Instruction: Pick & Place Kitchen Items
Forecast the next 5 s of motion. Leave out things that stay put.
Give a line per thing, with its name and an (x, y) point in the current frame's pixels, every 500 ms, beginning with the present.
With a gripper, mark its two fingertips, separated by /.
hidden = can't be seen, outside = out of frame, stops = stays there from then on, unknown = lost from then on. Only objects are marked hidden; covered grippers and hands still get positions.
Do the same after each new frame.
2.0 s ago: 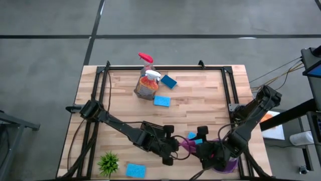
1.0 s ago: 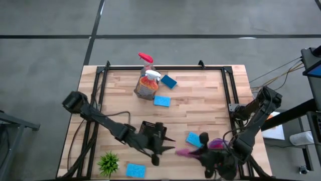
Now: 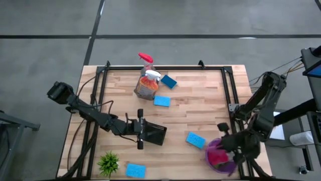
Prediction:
magenta cloth: (231, 167) (226, 161) (221, 155) (217, 150) stops
robot's left gripper: (158, 126)/(159, 131) (158, 125)/(159, 131) (158, 125)/(159, 131) (158, 125)/(158, 131) (158, 126)/(158, 131) (148, 143)/(147, 148) (145, 155)/(143, 166) (141, 161)/(139, 172) (139, 162)/(138, 170) (137, 162)/(136, 169) (137, 162)/(136, 167)
robot's right gripper: (216, 149)/(216, 149) (218, 153)/(218, 152) (218, 156)/(216, 148) (218, 159)/(215, 144) (205, 157)/(201, 143) (197, 162)/(194, 148) stops

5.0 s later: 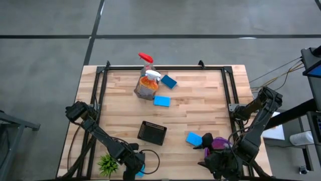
light blue sponge: (135, 170) (136, 169) (135, 162) (146, 139) (150, 131) stops
robot's left gripper: (137, 162)/(136, 167) (137, 164)/(137, 164) (138, 158)/(138, 158) (151, 132)/(151, 132) (152, 126)/(152, 126) (152, 126)/(151, 128) (153, 123)/(151, 130) (168, 118)/(167, 128) (158, 114)/(158, 124) stops
robot's right gripper: (198, 163)/(194, 149) (198, 162)/(194, 149) (198, 162)/(194, 149) (198, 163)/(194, 149) (199, 163)/(194, 150) (199, 163)/(195, 149) (199, 163)/(195, 149) (194, 157)/(191, 144) (189, 146)/(187, 135) (195, 145)/(193, 134) (194, 143)/(193, 133)

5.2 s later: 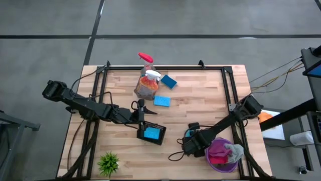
light blue sponge: (194, 137) (189, 134) (181, 134) (166, 132) (154, 126) (151, 130) (151, 132) (151, 132) (153, 132) (156, 130) (156, 132)
robot's left gripper: (157, 114)/(157, 124) (157, 114)/(157, 124) (156, 114)/(156, 124) (146, 112)/(146, 122) (143, 110)/(143, 120) (143, 110)/(143, 120) (143, 109)/(143, 119) (142, 106)/(143, 117) (142, 106)/(143, 116) (142, 104)/(143, 114) (148, 109)/(149, 117)
robot's right gripper: (193, 140)/(192, 136) (189, 138)/(189, 138) (183, 139)/(183, 139) (168, 135)/(168, 135) (158, 130)/(158, 130) (154, 135)/(154, 135) (155, 135)/(155, 135) (147, 134)/(147, 133) (150, 140)/(146, 129) (164, 132)/(160, 124) (174, 126)/(170, 117)

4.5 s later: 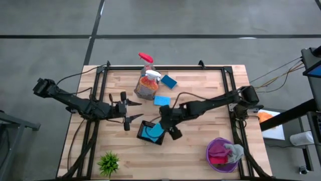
robot's left gripper: (142, 104)/(143, 114) (148, 109)/(149, 117) (152, 124)/(153, 130) (150, 127)/(152, 133) (150, 127)/(153, 133) (151, 129)/(153, 133) (152, 132)/(154, 136) (154, 133)/(155, 134) (155, 131)/(155, 133) (155, 132)/(156, 135) (155, 129)/(157, 136)
robot's right gripper: (164, 132)/(160, 124) (174, 126)/(170, 117) (188, 124)/(185, 115) stops

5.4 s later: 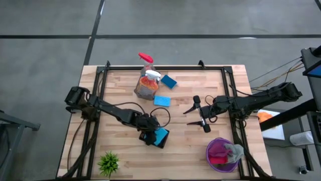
light blue sponge: (159, 135) (158, 135) (153, 135) stops
robot's left gripper: (155, 131)/(156, 135) (155, 133)/(155, 133) (151, 131)/(151, 131) (151, 130)/(151, 130) (151, 130)/(150, 132) (151, 125)/(147, 132) (159, 115)/(158, 122) (147, 104)/(148, 111) (143, 102)/(145, 109) stops
robot's right gripper: (186, 123)/(183, 114) (186, 123)/(183, 114) (186, 123)/(183, 114) (185, 121)/(183, 112) (185, 121)/(183, 112) (185, 121)/(183, 112) (182, 120)/(180, 111) (169, 112)/(169, 104) (166, 109)/(166, 101) (167, 107)/(167, 100) (170, 104)/(170, 104)

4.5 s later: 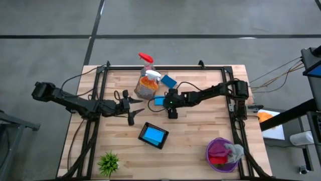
light blue sponge: (162, 101) (163, 104) (163, 107) (159, 123) (153, 134) (152, 135) (152, 135) (153, 133) stops
robot's right gripper: (167, 107)/(167, 100) (170, 104)/(170, 104) (169, 109)/(169, 109) (165, 125)/(165, 125) (160, 135)/(160, 135) (159, 137)/(159, 137) (158, 136)/(158, 136) (160, 135)/(160, 135) (161, 137)/(159, 130) (155, 142)/(152, 131) (160, 126)/(158, 115)

